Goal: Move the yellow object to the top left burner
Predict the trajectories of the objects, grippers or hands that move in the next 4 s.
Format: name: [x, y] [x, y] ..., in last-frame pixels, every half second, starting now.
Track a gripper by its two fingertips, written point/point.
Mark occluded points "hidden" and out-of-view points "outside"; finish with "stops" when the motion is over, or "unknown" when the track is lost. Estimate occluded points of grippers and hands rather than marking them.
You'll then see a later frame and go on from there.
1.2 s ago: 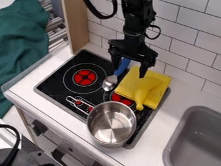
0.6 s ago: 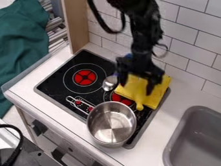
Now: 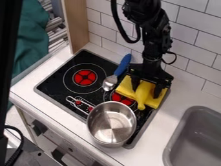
yellow toy banana: [146, 91] [148, 83] [143, 79] [121, 78] [93, 72] [81, 65] [86, 59] [88, 57] [88, 57]
black robot gripper: [135, 90]/[155, 98] [138, 84]/[155, 90] [133, 79]/[151, 85] [110, 76]/[129, 82] [82, 70]/[101, 73] [73, 67]/[88, 69] [77, 60]/[92, 65] [76, 60]/[92, 64] [78, 41]/[97, 49]

